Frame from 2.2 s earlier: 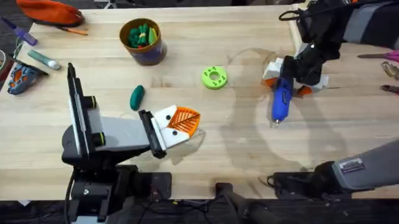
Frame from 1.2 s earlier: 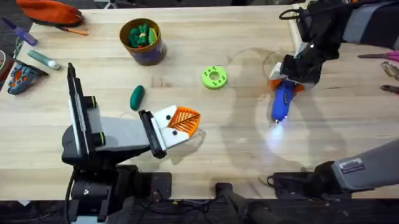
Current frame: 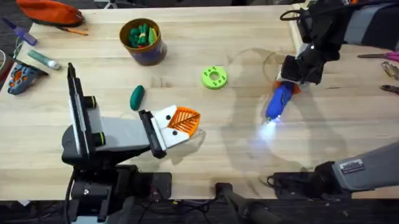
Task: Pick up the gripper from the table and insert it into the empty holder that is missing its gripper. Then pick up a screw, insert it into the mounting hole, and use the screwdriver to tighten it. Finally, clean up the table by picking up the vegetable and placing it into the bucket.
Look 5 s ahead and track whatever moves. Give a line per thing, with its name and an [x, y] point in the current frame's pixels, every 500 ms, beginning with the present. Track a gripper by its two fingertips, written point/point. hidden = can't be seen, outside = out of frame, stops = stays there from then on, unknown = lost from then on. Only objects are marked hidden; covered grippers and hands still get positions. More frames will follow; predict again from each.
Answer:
blue electric screwdriver: [282, 96] [300, 69] [310, 29] [276, 16] [241, 24] [205, 32] [180, 38] [170, 41] [160, 45] [153, 50] [148, 54]
right gripper: [277, 90]/[292, 95] [301, 52]/[317, 62] [325, 11]/[343, 21] outside outside outside [161, 3]/[156, 15] [154, 10]/[150, 27] [148, 17]/[144, 39] [143, 25]/[139, 51] [139, 29]/[134, 57]

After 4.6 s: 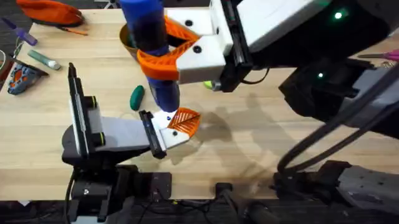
blue electric screwdriver: [152, 51] [148, 55] [143, 63] [140, 63] [139, 63] [138, 64] [137, 66] [137, 67] [136, 67] [133, 67] [144, 55]
right gripper: [142, 26]/[138, 54] [138, 30]/[133, 58] [135, 42]/[133, 74] [133, 42]/[131, 77] [133, 43]/[131, 77] [131, 44]/[130, 79] [130, 46]/[129, 81] [130, 46]/[128, 81] [128, 45]/[127, 80] [125, 45]/[124, 79] [131, 30]/[129, 54]

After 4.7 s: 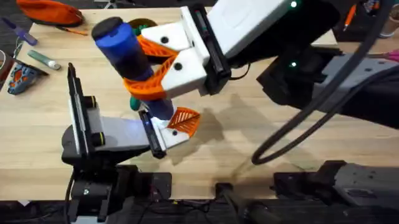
blue electric screwdriver: [132, 67] [152, 48] [182, 29] [243, 25] [273, 44] [279, 65] [279, 76] [276, 81] stops
right gripper: [123, 45]/[123, 79] [136, 20]/[134, 37] [162, 0]/[158, 2] [231, 5]/[223, 15] [264, 26]/[254, 47] [265, 53]/[261, 70] [264, 66]/[262, 82] [259, 71]/[262, 93] [256, 64]/[263, 95] [257, 60]/[262, 91] outside

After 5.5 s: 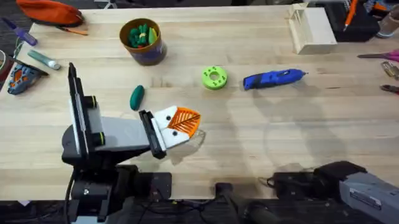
green toy cucumber: [137, 98] [137, 98] [137, 98] [137, 98] [137, 98] [137, 98] hidden [137, 98] [135, 94] [130, 86] [125, 78]
left gripper: [199, 114]/[200, 116] [199, 114]/[200, 116] [195, 111]/[199, 115] [174, 99]/[191, 107] [153, 86]/[183, 100] [137, 83]/[170, 95] [122, 90]/[150, 94] [107, 90]/[141, 95] [109, 90]/[139, 95] [112, 83]/[134, 87] [115, 75]/[130, 79]

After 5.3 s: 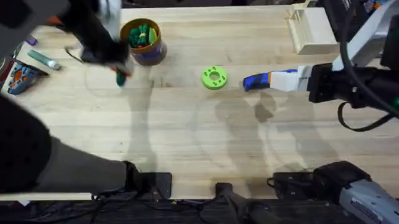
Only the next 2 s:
green toy cucumber: [122, 73] [126, 60] [129, 46] [132, 33] [133, 37]
left gripper: [117, 71]/[128, 74] [120, 58]/[131, 61] [123, 44]/[134, 47] [127, 31]/[138, 34] [113, 34]/[148, 33]

